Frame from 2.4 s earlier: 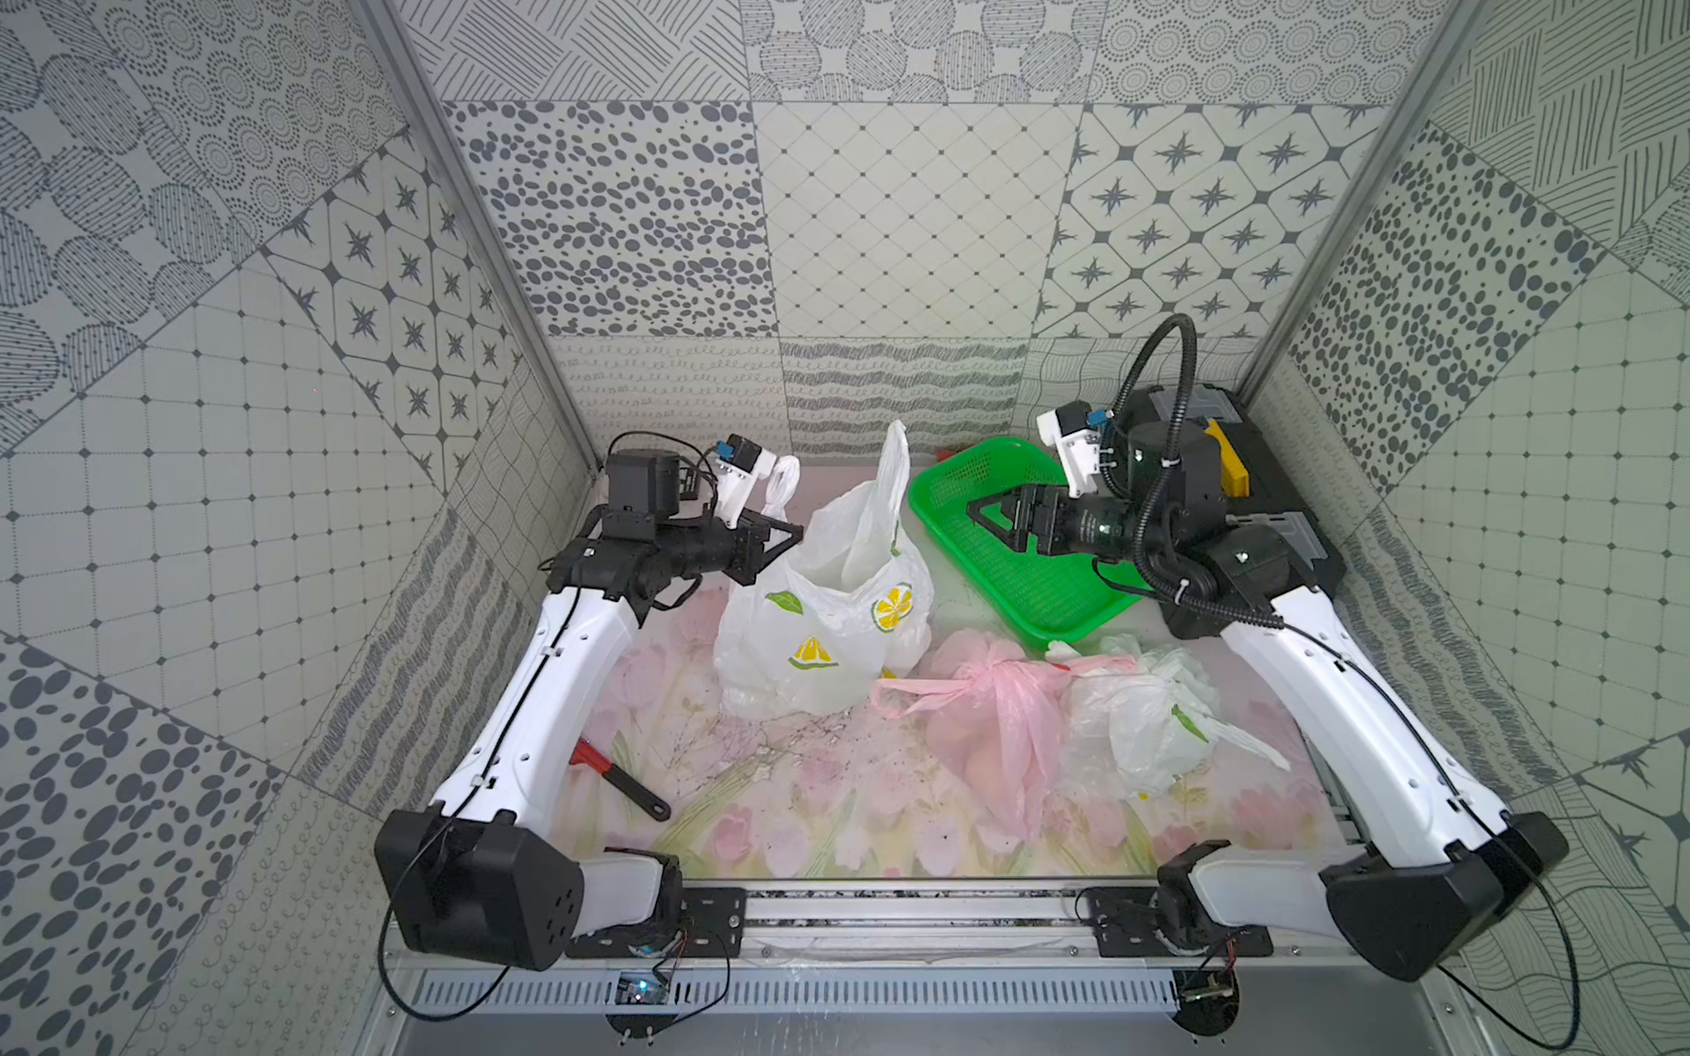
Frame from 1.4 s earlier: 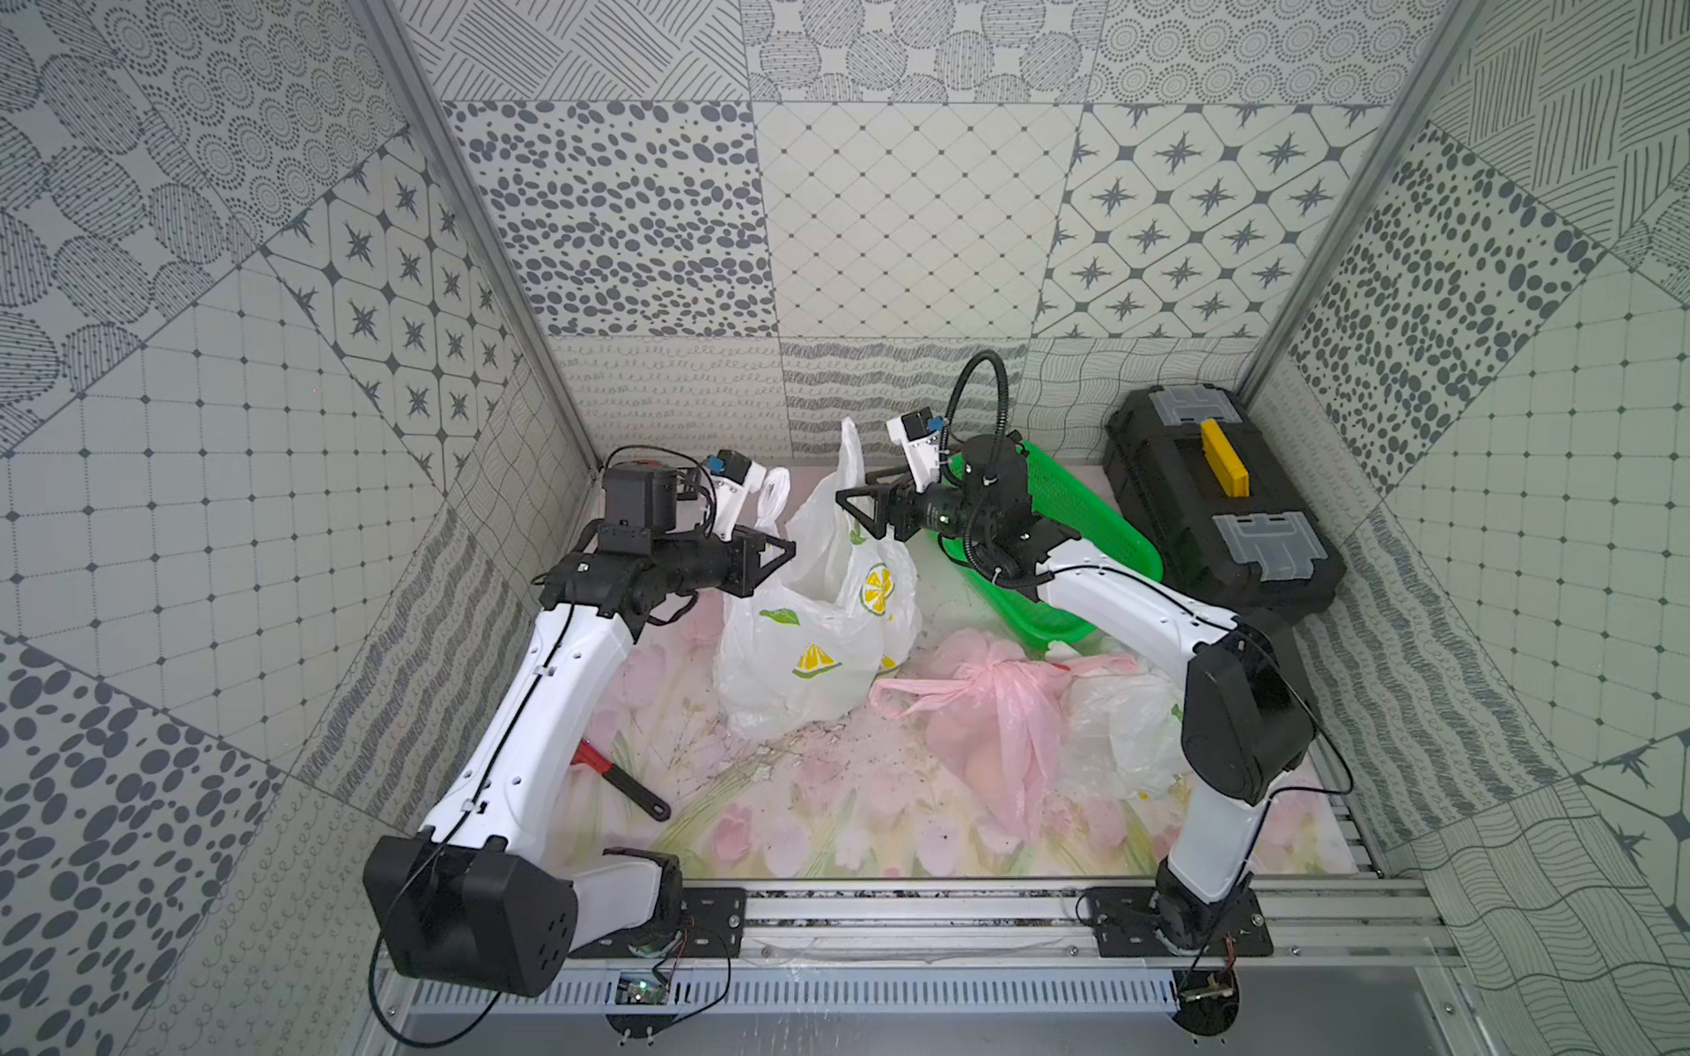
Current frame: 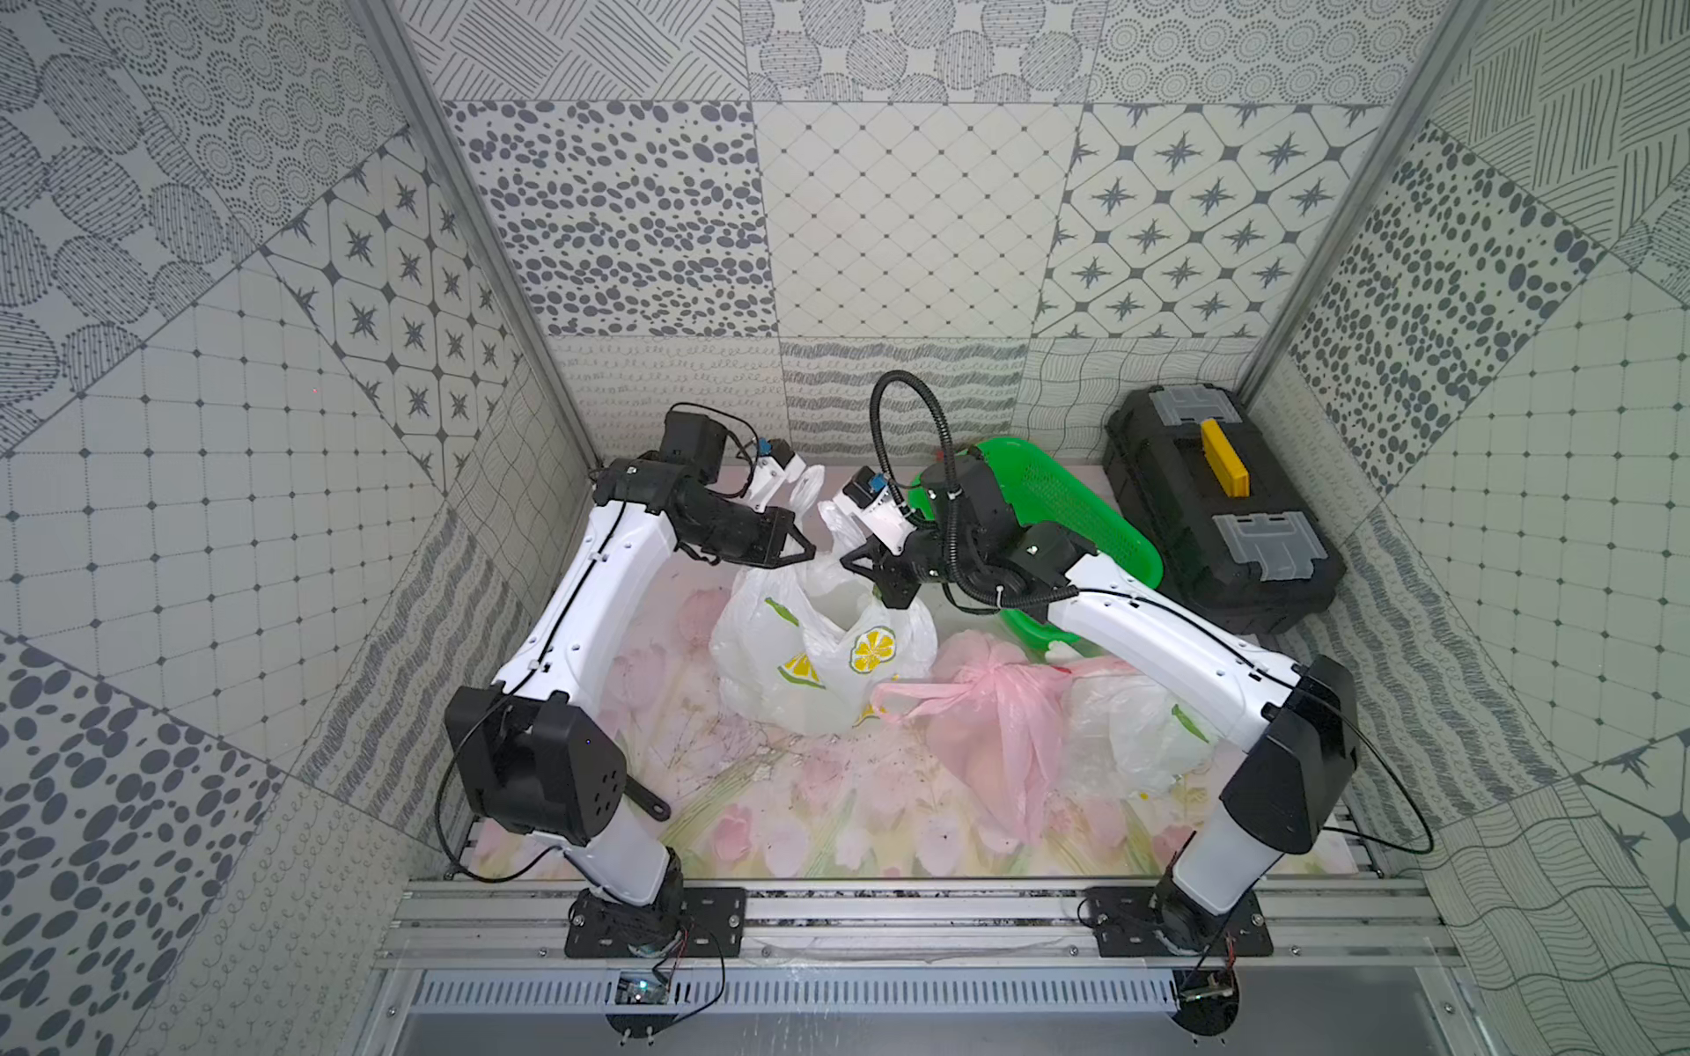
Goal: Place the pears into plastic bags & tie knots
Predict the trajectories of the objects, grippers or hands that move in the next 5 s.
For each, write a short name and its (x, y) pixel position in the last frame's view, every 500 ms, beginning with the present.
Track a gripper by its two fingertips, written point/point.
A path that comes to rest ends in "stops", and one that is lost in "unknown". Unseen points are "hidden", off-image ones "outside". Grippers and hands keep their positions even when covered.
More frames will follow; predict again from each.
robot's left gripper: (813, 555)/(815, 555) (834, 576)/(849, 583) (837, 570)/(855, 583) (847, 574)/(847, 574) (852, 577)/(853, 579) (853, 578)/(855, 580) (839, 566)/(840, 567) (825, 570)/(830, 571) (818, 572)/(833, 576) (827, 576)/(842, 582) (835, 582)/(851, 588)
robot's right gripper: (846, 561)/(846, 560) (863, 579)/(863, 578) (852, 601)/(853, 601) (858, 596)/(875, 579) (839, 508)/(860, 512) (843, 508)/(844, 509) (854, 562)/(855, 562) (815, 600)/(816, 600) (822, 600)/(822, 600) (836, 604)/(836, 603) (829, 619)/(829, 619)

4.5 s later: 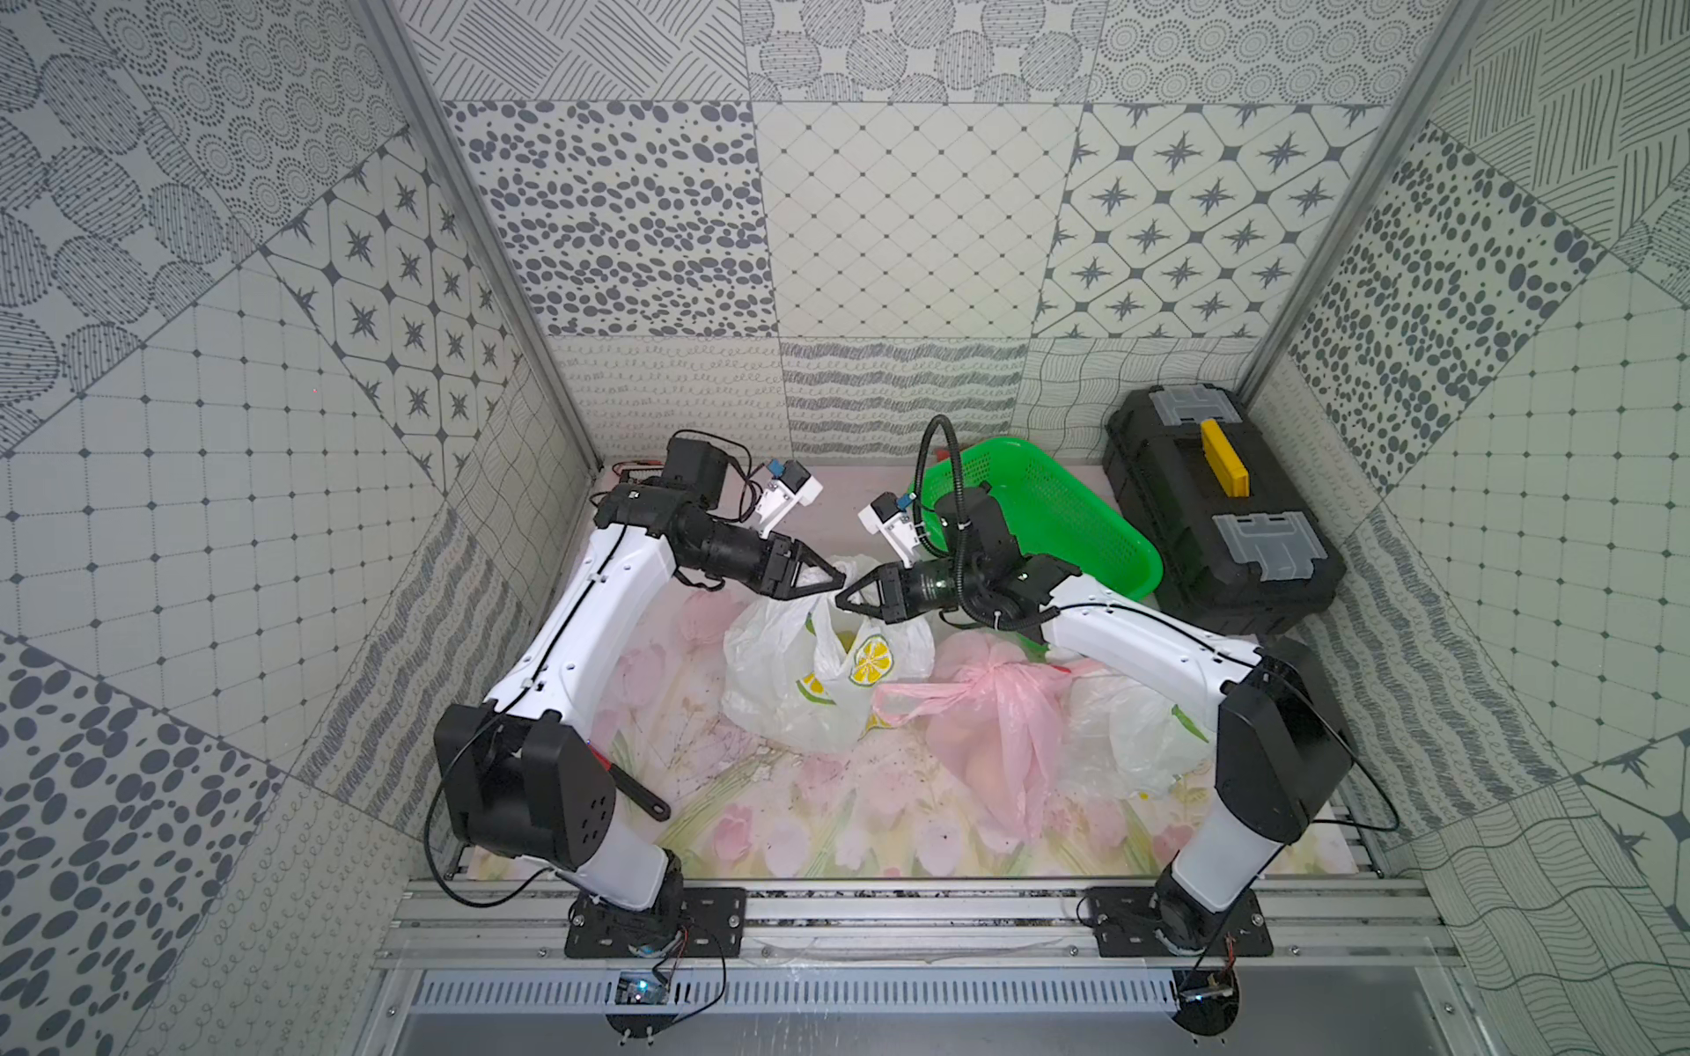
white plastic bag with lemon print: (821, 663) (817, 669) (814, 673) (817, 675) (816, 676) (816, 676) (815, 651) (814, 627) stops
robot's left gripper: (827, 576)/(842, 582) (835, 582)/(851, 588) (837, 599)/(837, 599) (834, 593)/(834, 593) (837, 598)/(837, 598) (838, 597)/(838, 597) (842, 590)/(842, 590) (827, 597)/(838, 609) (818, 600)/(829, 614) (779, 538)/(796, 542) (821, 560)/(834, 563)
robot's right gripper: (836, 604)/(836, 603) (829, 619)/(829, 619) (829, 627)/(830, 626) (854, 597)/(871, 574) (836, 601)/(849, 573) (840, 618)/(853, 588) (837, 616)/(844, 603) (840, 588)/(841, 587) (808, 538)/(808, 537) (805, 541)/(806, 540) (801, 522)/(802, 521)

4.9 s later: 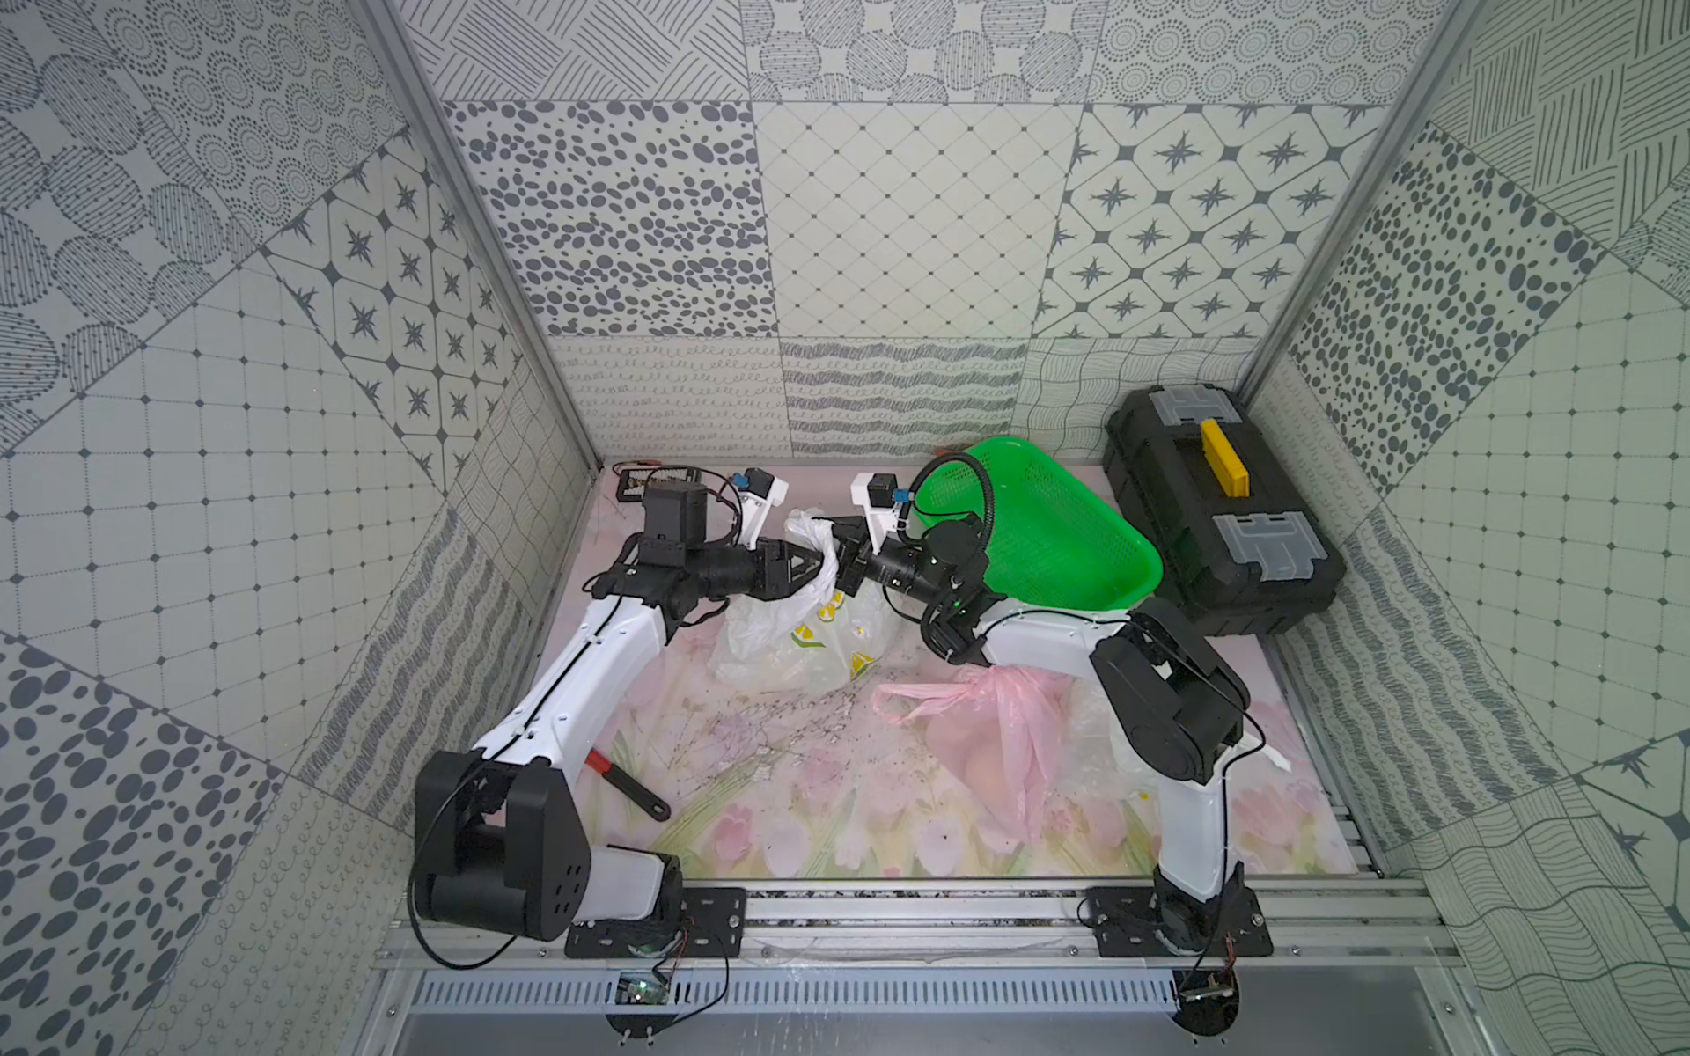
white plastic bag with lemon print: (805, 612) (821, 628) (821, 631) (819, 635) (822, 635) (821, 637) (817, 638) (818, 639) (833, 633) (855, 627) (891, 614)
robot's left gripper: (816, 560)/(830, 563) (800, 549)/(813, 555) (787, 547)/(801, 551) (802, 539)/(809, 542) (809, 535)/(809, 535) (797, 543)/(797, 543) (797, 559)/(797, 559) (797, 563)/(797, 563) (778, 550)/(778, 550) (757, 571)/(757, 571) (735, 623)/(735, 623)
robot's right gripper: (799, 524)/(800, 522) (814, 528)/(814, 527) (816, 531)/(816, 530) (813, 538)/(813, 537) (829, 551)/(831, 545) (868, 581)/(878, 576) (818, 606)/(836, 601) (811, 597)/(831, 594) (863, 592)/(864, 592) (928, 569)/(928, 568) (1004, 597)/(1005, 597)

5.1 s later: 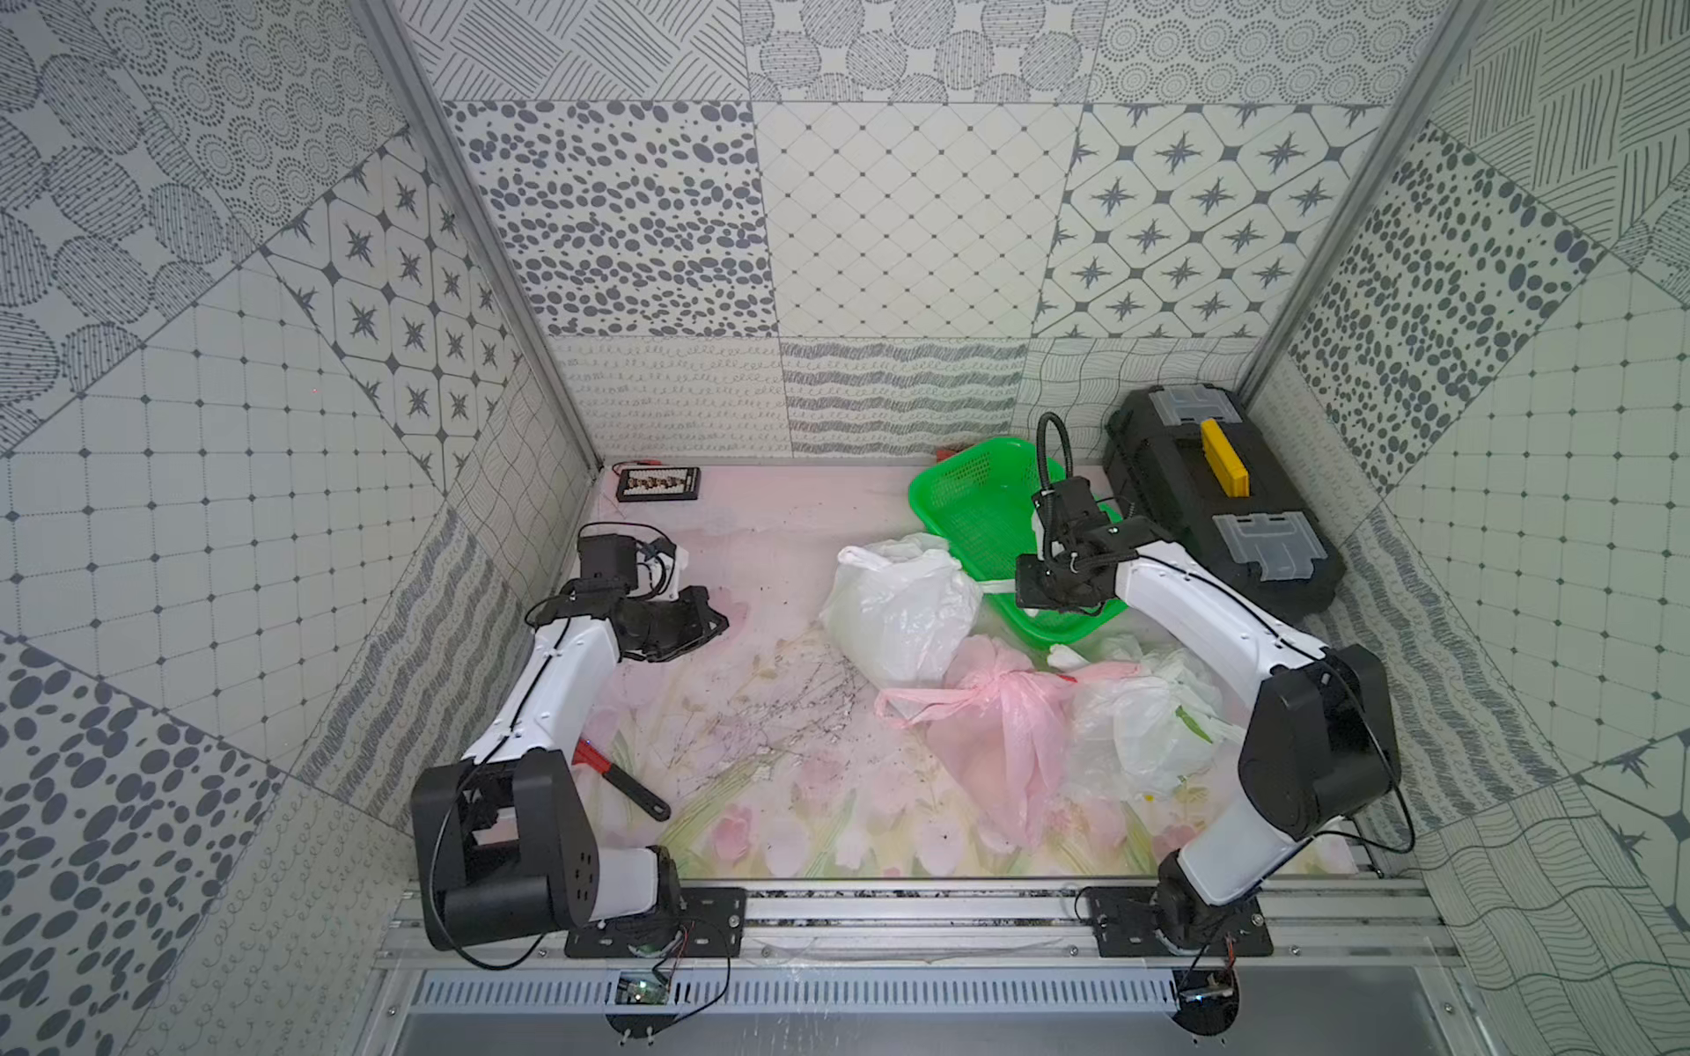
white plastic bag with lemon print: (900, 610) (853, 612) (790, 620) (776, 623) (776, 623) (777, 623) (779, 623) stops
robot's left gripper: (726, 624)/(726, 624) (724, 584)/(736, 579) (728, 570)/(742, 566) (688, 568)/(725, 561) (633, 594)/(676, 582) (640, 628)/(682, 615) (639, 619)/(681, 607) (646, 635)/(691, 625) (647, 623)/(708, 613) stops
robot's right gripper: (1029, 595)/(1030, 595) (931, 583)/(932, 582) (822, 599)/(825, 599) (998, 533)/(1040, 535) (1096, 576)/(1147, 587) stops

